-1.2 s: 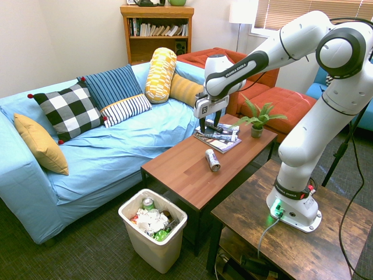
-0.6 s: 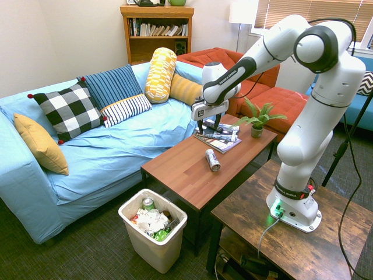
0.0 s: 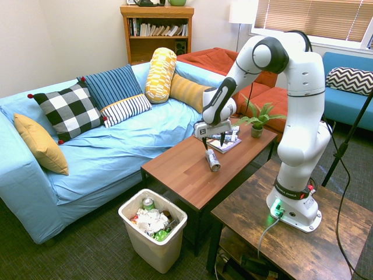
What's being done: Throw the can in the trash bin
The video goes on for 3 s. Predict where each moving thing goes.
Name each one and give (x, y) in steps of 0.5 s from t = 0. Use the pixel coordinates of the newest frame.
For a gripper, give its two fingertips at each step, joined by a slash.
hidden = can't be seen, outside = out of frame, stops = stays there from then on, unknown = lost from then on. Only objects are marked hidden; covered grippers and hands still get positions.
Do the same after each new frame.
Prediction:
silver drink can: (213, 160) (213, 160) (210, 159) (194, 155) (177, 150) (162, 154) (150, 175)
robot gripper: (207, 150)/(221, 146) (206, 157)/(220, 153) (204, 163)/(217, 159) (188, 158)/(198, 153) (172, 153)/(180, 147) (157, 157)/(164, 150) (145, 178)/(152, 170)

